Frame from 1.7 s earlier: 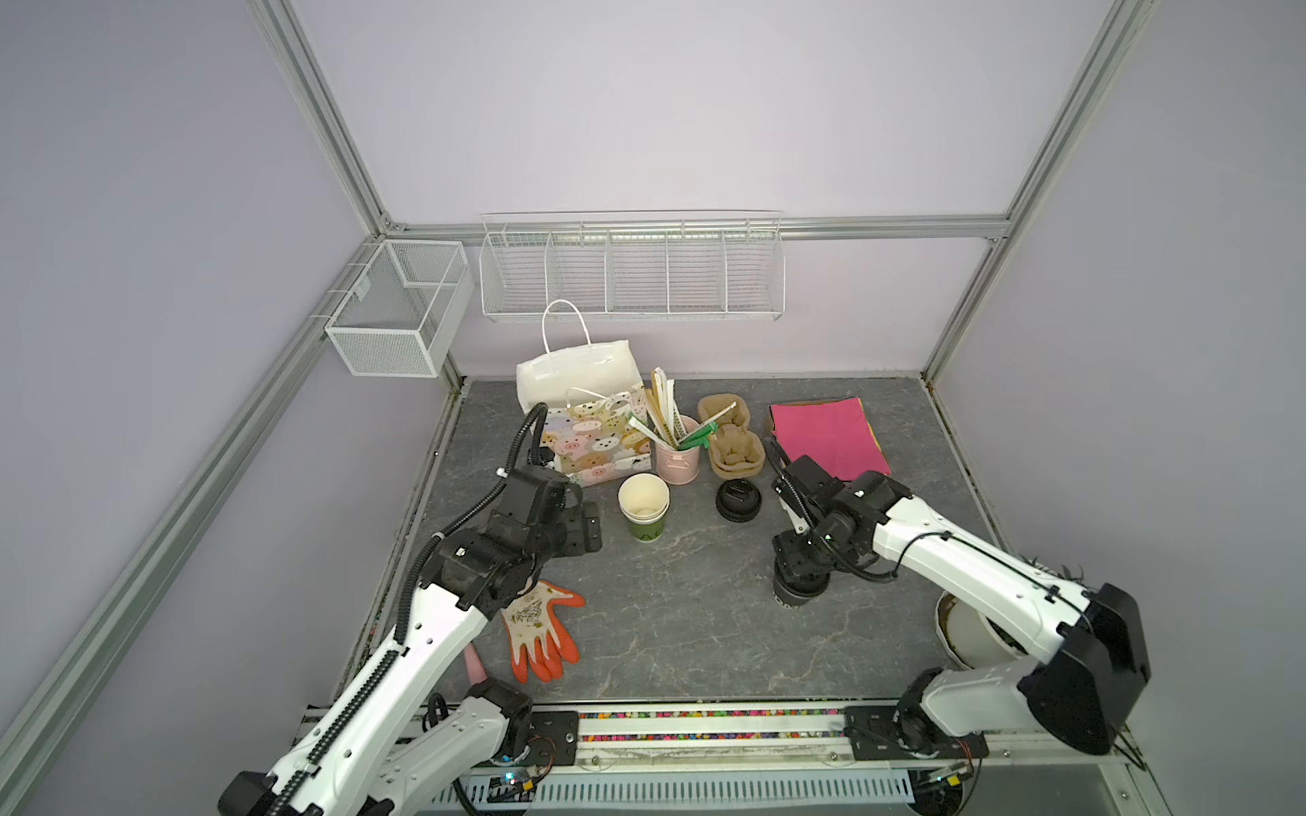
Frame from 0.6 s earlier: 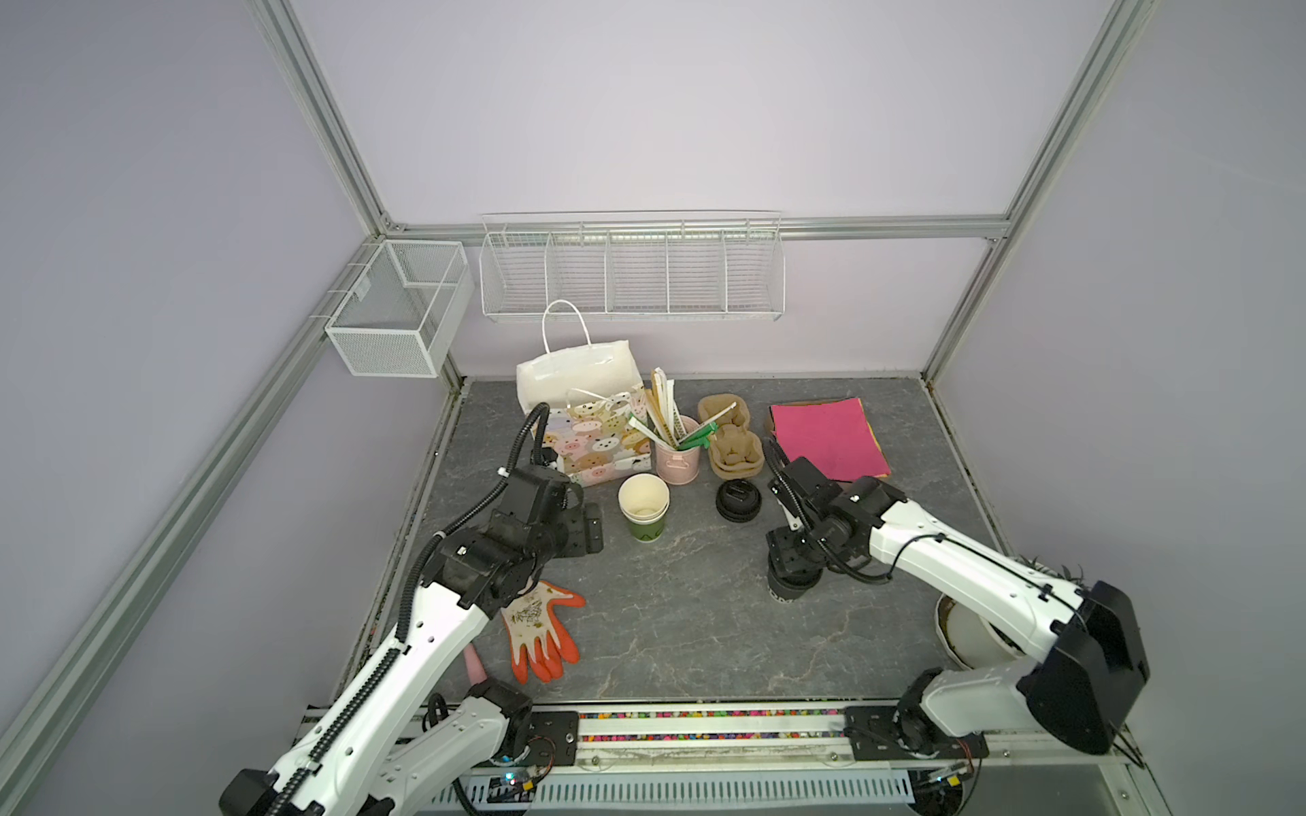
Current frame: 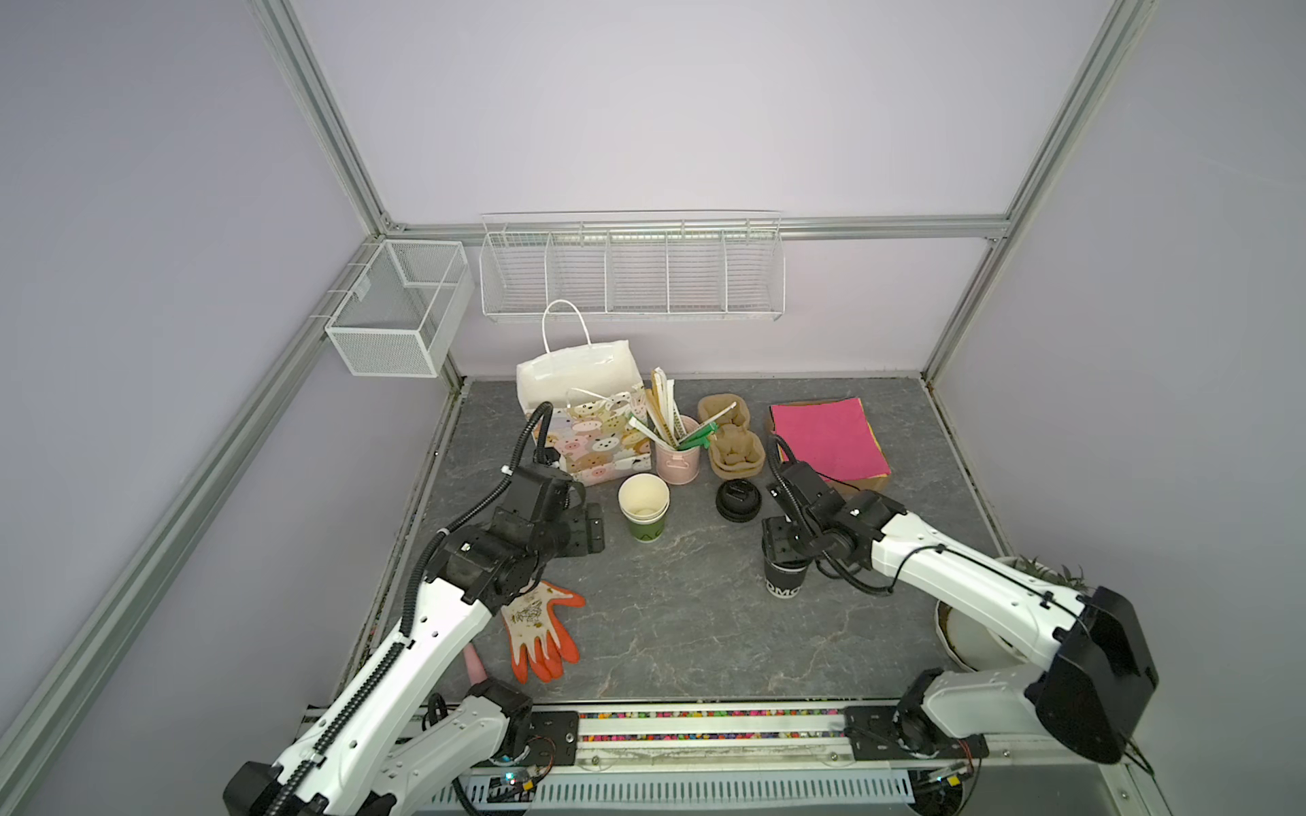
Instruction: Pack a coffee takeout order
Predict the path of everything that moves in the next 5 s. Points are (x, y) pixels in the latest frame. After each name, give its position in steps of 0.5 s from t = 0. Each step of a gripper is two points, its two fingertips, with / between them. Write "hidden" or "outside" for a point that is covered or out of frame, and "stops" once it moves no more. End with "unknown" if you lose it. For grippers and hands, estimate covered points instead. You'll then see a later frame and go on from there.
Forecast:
robot's right gripper: (766, 544)/(803, 539) (771, 560)/(809, 555) (769, 568)/(812, 561) (770, 566)/(814, 558) (779, 564)/(823, 559) (795, 570)/(822, 567) (792, 576)/(803, 575) (787, 573)/(798, 573) (785, 570)/(801, 570) (788, 557)/(818, 554) (799, 574)/(846, 573)

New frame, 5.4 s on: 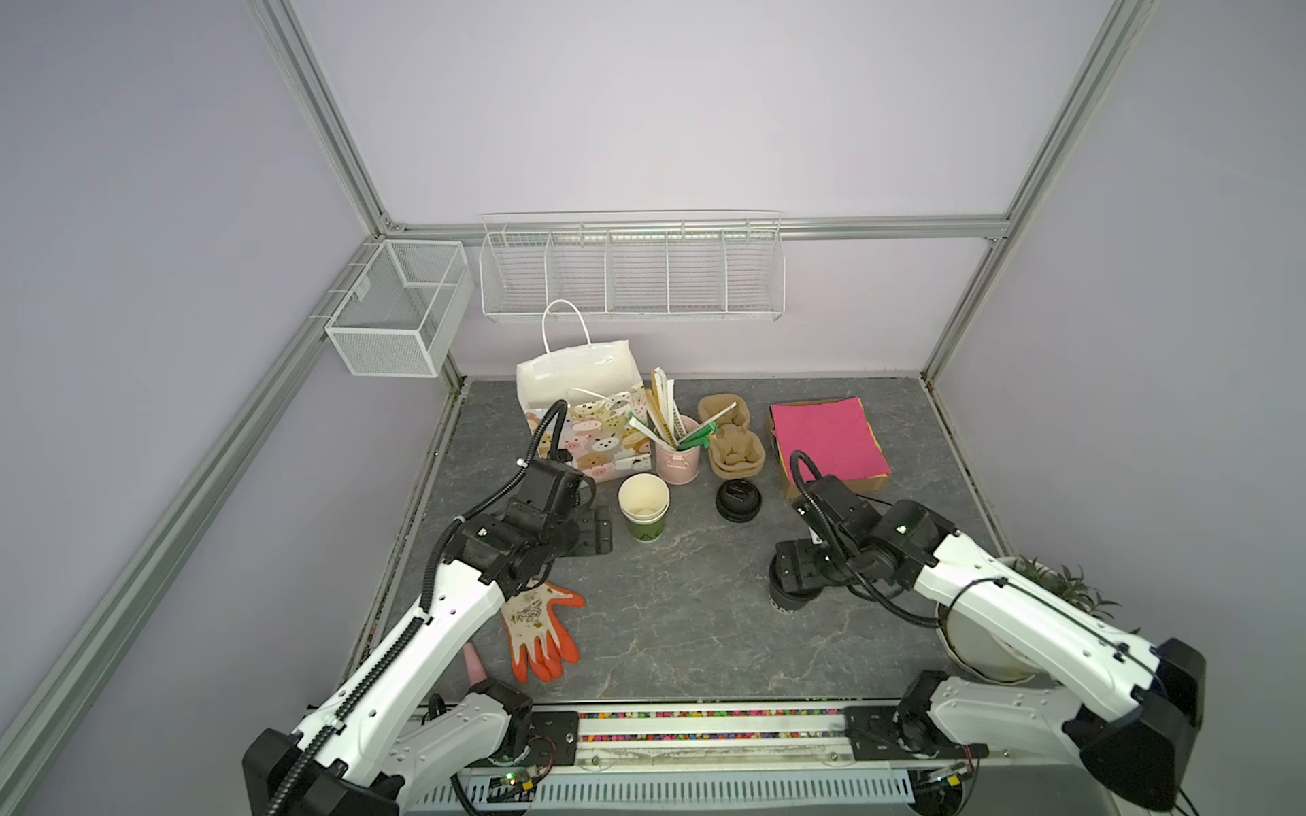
black lidded coffee cup: (792, 579) (796, 578) (800, 577) (804, 575) (859, 543) (878, 519) (878, 506) stops
robot's left gripper: (558, 527)/(609, 524) (558, 527)/(609, 524) (558, 527)/(609, 524) (558, 527)/(609, 524) (559, 527)/(609, 525) (559, 527)/(610, 525) (559, 527)/(610, 525) (559, 527)/(610, 525) (548, 522)/(601, 519) (524, 512)/(579, 506) (526, 512)/(580, 506)
robot's right gripper: (779, 571)/(833, 566) (776, 579)/(827, 568) (778, 580)/(822, 570) (792, 573)/(834, 564) (848, 533)/(892, 538) (868, 503)/(906, 517) (868, 487)/(909, 503) (867, 472)/(916, 491) (802, 459)/(846, 470) (732, 441)/(765, 445) (725, 436)/(751, 438)

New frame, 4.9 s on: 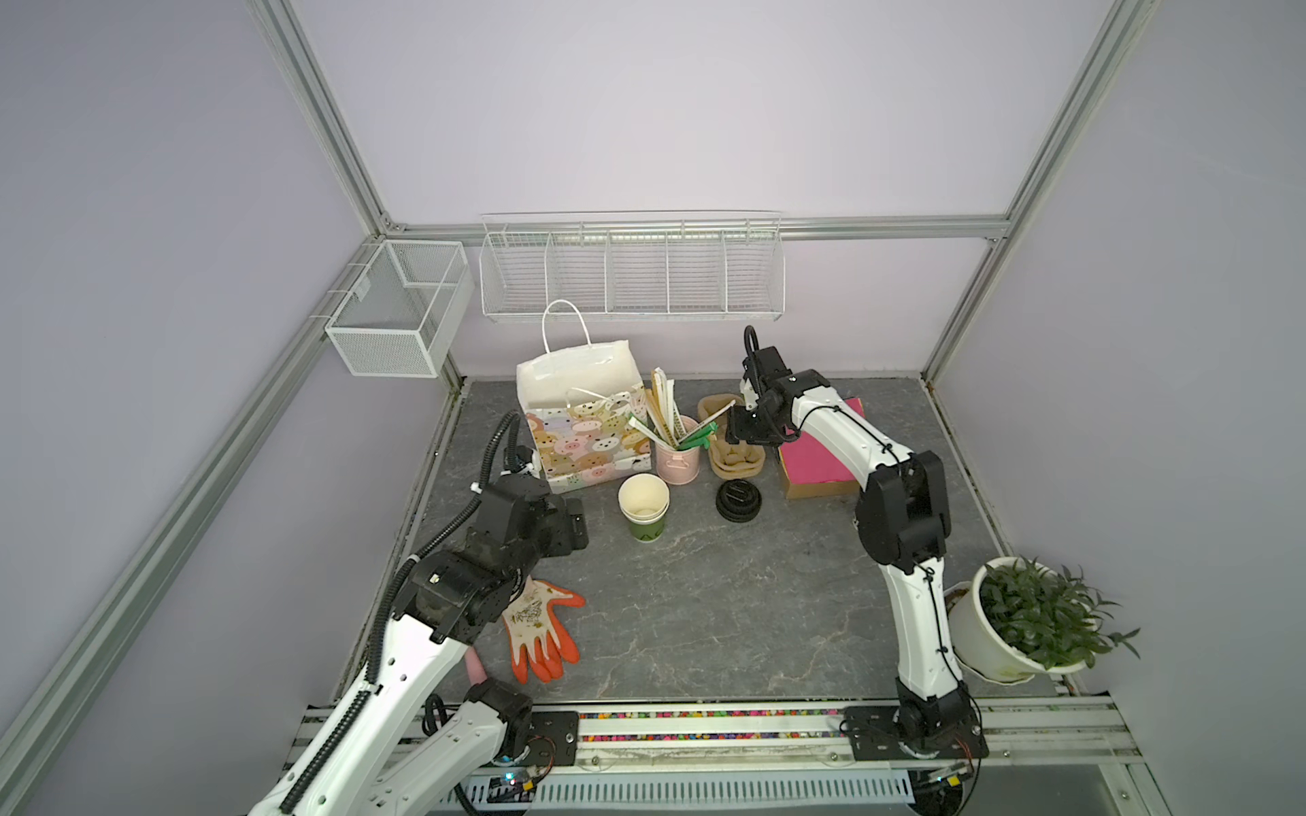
brown pulp cup carrier: (731, 435) (731, 435) (731, 435) (731, 433) (734, 427) (739, 419) (751, 423) (787, 449) (815, 522) (826, 561) (824, 561)
robot's right gripper: (726, 438)/(752, 439) (718, 427)/(743, 427) (719, 431)/(738, 430) (723, 430)/(736, 429) (725, 420)/(738, 420) (729, 418)/(741, 417) (737, 423)/(750, 422) (778, 437)/(794, 437) (806, 540)/(823, 539) (814, 560)/(831, 561) (811, 551)/(833, 551)

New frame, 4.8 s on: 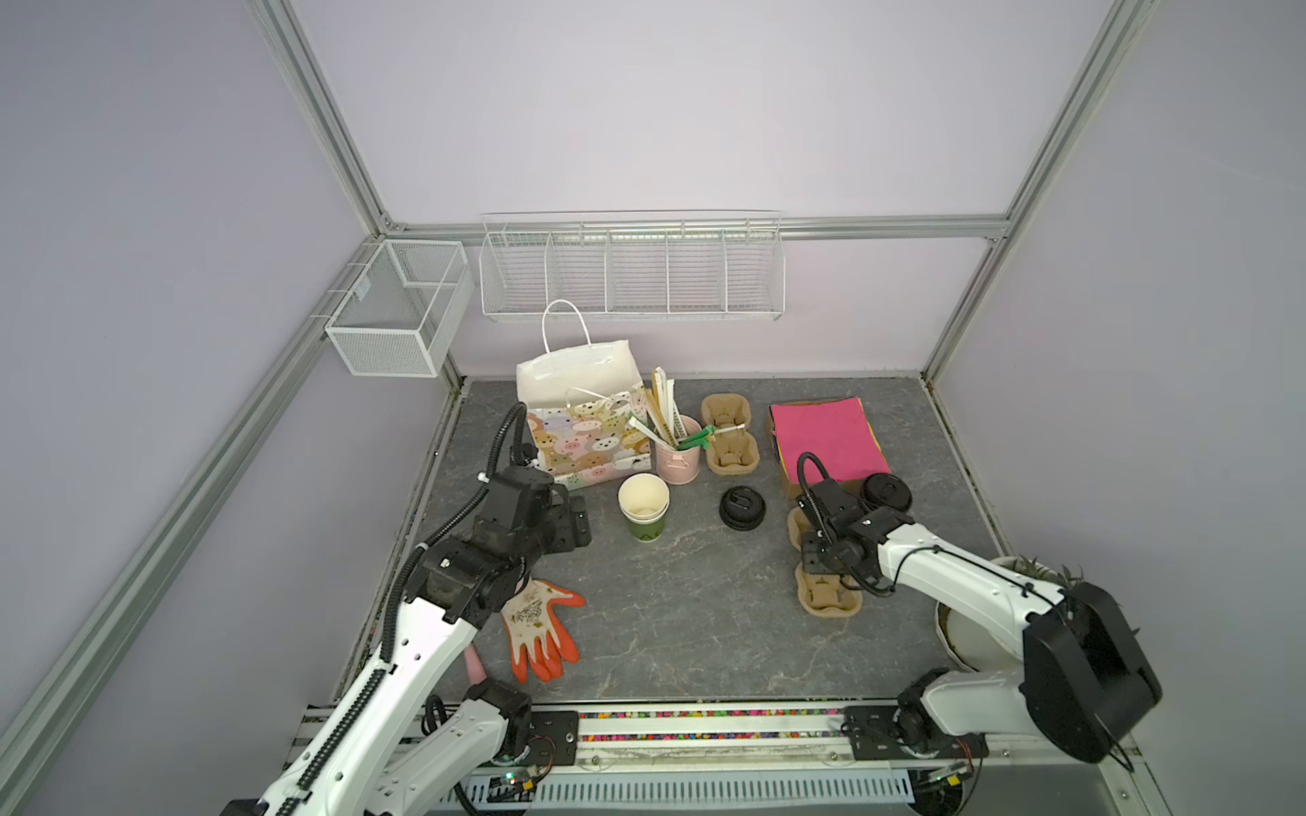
white patterned paper bag: (586, 412) (586, 412) (586, 412) (586, 412) (586, 412) (586, 414) (583, 415) (533, 415) (527, 367) (607, 400) (700, 466)
robot's left gripper: (530, 514)/(583, 507) (523, 514)/(577, 504) (479, 471)/(524, 439) (477, 438)/(516, 403) (490, 404)/(520, 377) (507, 402)/(524, 389) (513, 387)/(514, 387) (478, 357)/(479, 356) (449, 318)/(450, 317) (540, 307)/(541, 306) (680, 379)/(681, 379)
robot's right gripper: (812, 556)/(831, 557) (803, 523)/(843, 524) (757, 534)/(802, 527) (717, 550)/(762, 533) (708, 561)/(754, 537) (710, 569)/(758, 540) (711, 570)/(759, 540) (709, 572)/(758, 542) (717, 569)/(767, 539) (789, 524)/(846, 502) (852, 520)/(915, 512)

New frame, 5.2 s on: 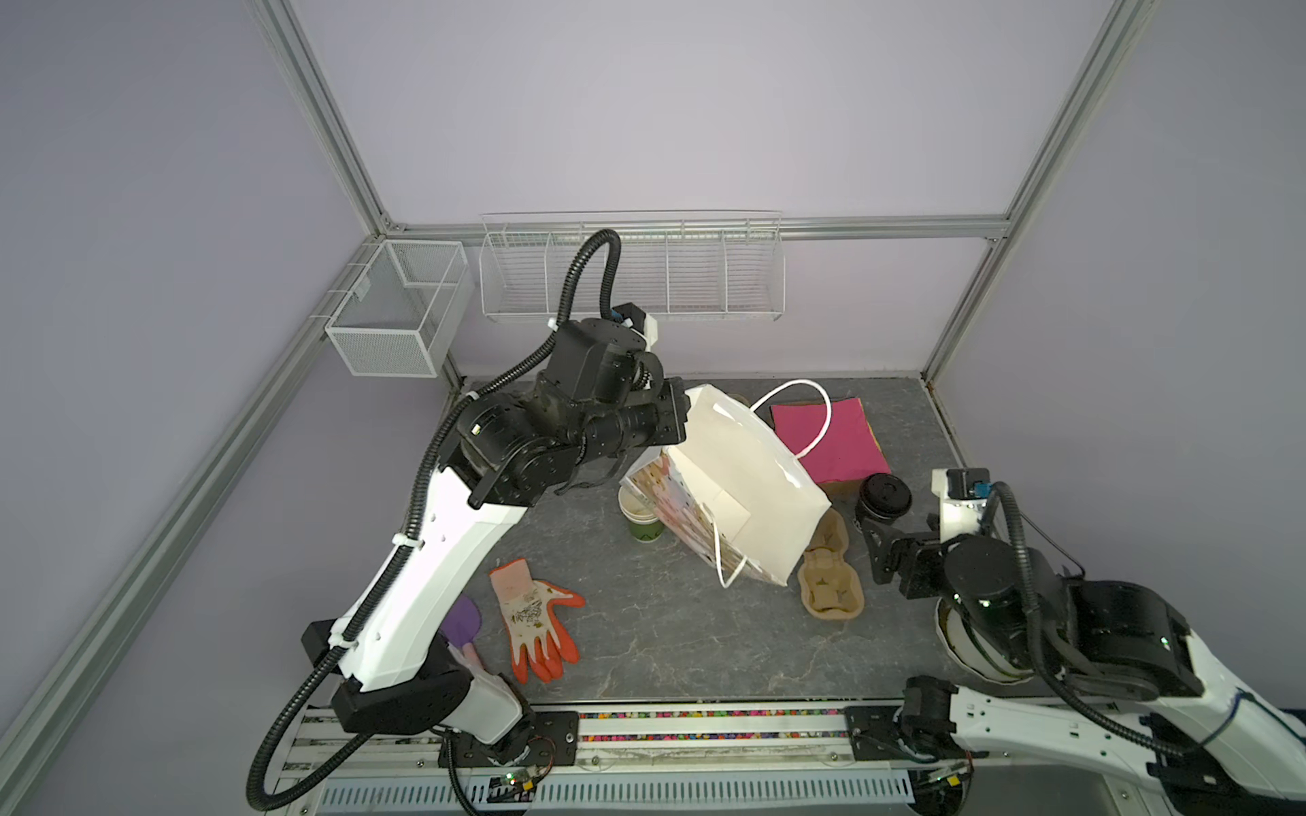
white patterned paper bag: (728, 486) (740, 553) (775, 583) (777, 588) (768, 577) (761, 573) (761, 573) (763, 570) stops
robot's left gripper: (688, 404)/(689, 404) (729, 459)/(730, 459) (758, 492)/(759, 492) (754, 485)/(755, 485) (750, 485)/(751, 485) (746, 480)/(747, 480) (752, 472)/(753, 473) (750, 468)/(751, 468) (745, 465)/(753, 467) (740, 456)/(757, 460) (707, 419)/(735, 425)
robot's right gripper: (863, 523)/(926, 517) (875, 522)/(938, 520) (824, 533)/(883, 517) (827, 535)/(886, 518) (829, 538)/(889, 524) (835, 541)/(896, 530) (846, 552)/(905, 545) (838, 568)/(895, 565) stops

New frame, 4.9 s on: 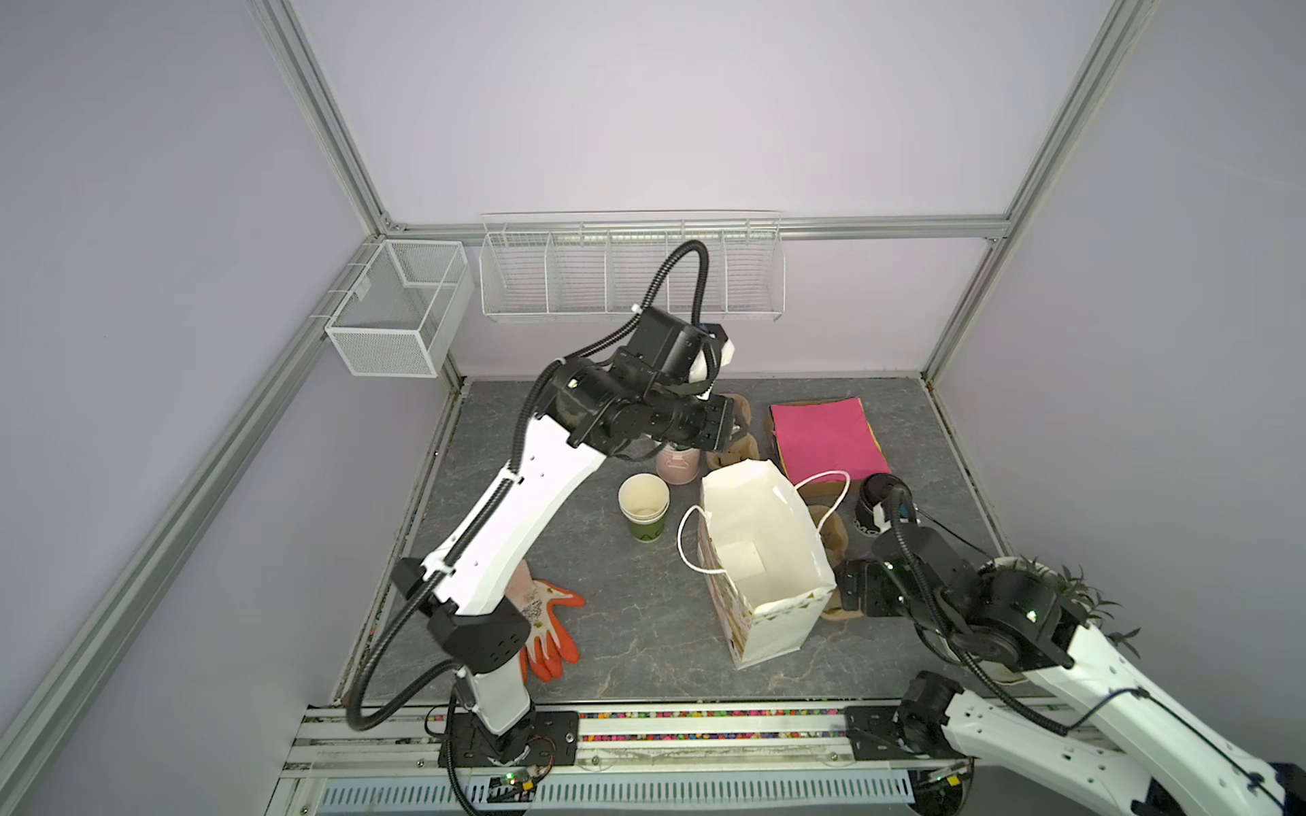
brown pulp cup carrier: (835, 561) (835, 561) (835, 561) (835, 561) (835, 561) (835, 561) (835, 561) (835, 561) (833, 558) (841, 552) (874, 532)
robot's left gripper: (722, 427)/(747, 433) (661, 464)/(687, 464) (672, 505)/(694, 501) (693, 515)/(700, 513) (701, 505)/(702, 505) (690, 496)/(692, 496) (667, 500)/(685, 499) (616, 490)/(649, 492) (584, 488)/(621, 491) (574, 494)/(613, 498) (568, 498)/(608, 502)
robot's right gripper: (836, 572)/(891, 571) (821, 568)/(877, 570) (818, 560)/(869, 565) (812, 555)/(860, 562) (810, 557)/(850, 562) (812, 560)/(841, 562) (813, 561)/(837, 563) (816, 561)/(836, 562) (816, 561)/(831, 561) (825, 552)/(840, 553) (861, 535)/(878, 536)

